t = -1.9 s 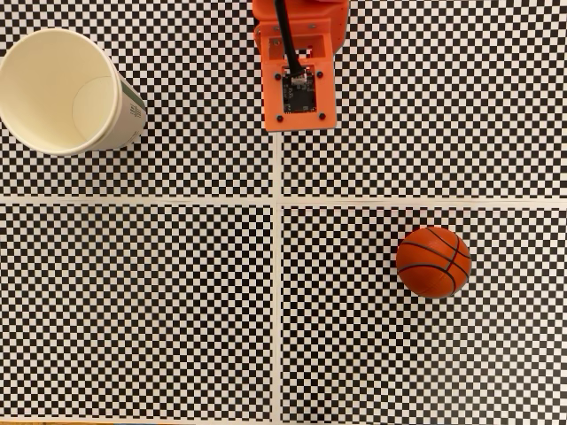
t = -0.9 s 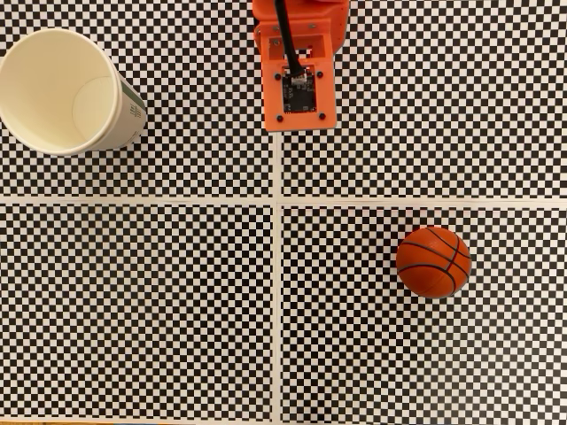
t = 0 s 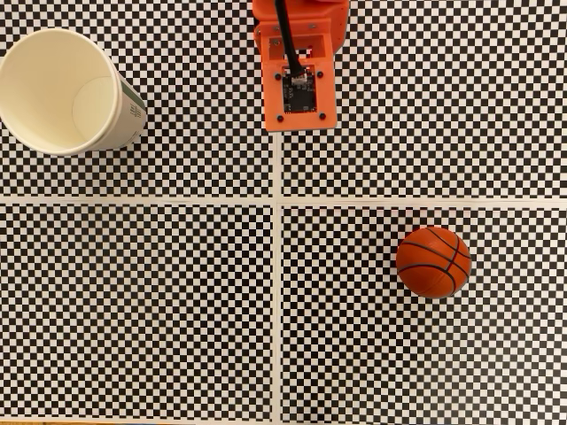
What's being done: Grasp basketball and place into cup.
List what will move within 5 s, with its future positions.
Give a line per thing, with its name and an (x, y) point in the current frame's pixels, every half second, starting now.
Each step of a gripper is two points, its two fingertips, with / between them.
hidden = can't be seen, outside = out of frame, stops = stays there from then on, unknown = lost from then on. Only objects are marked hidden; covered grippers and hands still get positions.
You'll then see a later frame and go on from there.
orange robot gripper: (299, 96)/(308, 96) (292, 97)/(302, 97) (297, 119)/(323, 117) (320, 172)/(385, 165) (342, 226)/(448, 214) (355, 260)/(484, 245) (354, 266)/(481, 252) (352, 273)/(477, 258) (354, 274)/(472, 263) (361, 269)/(465, 264) (387, 261)/(465, 265)

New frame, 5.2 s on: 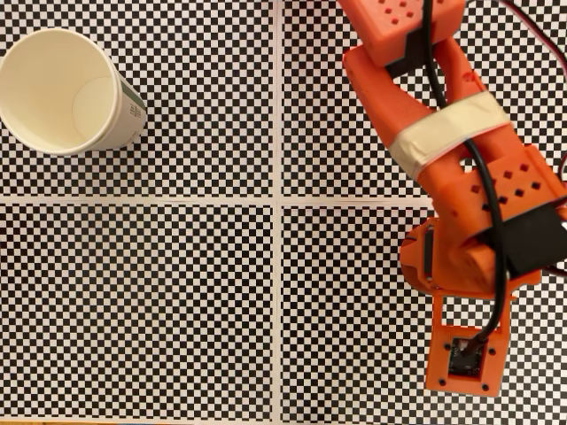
small orange basketball: (436, 259) (436, 259) (316, 200) (183, 122) (94, 89) (36, 75) (12, 73) (21, 73) (24, 75) (40, 81) (80, 103)
orange robot gripper: (403, 257)/(468, 265) (397, 253)/(473, 264) (265, 183)/(356, 210) (130, 104)/(222, 136) (46, 72)/(127, 108) (0, 58)/(58, 97) (0, 55)/(32, 98) (0, 57)/(44, 101) (0, 63)/(51, 107) (0, 76)/(56, 112) (0, 106)/(74, 121)

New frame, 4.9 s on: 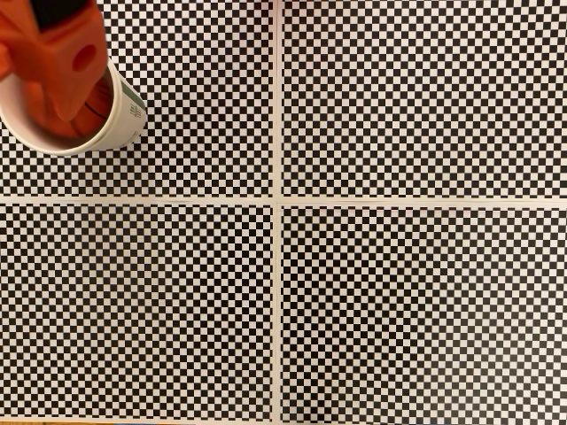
orange robot gripper: (0, 102)/(66, 121) (29, 114)/(139, 119) (165, 89)/(319, 102) (233, 38)/(394, 32) (207, 54)/(338, 59) (231, 144)/(339, 149) (253, 171)/(335, 175) (276, 154)/(327, 155) (290, 119)/(312, 121) (286, 101)/(299, 103) (289, 97)/(299, 98)

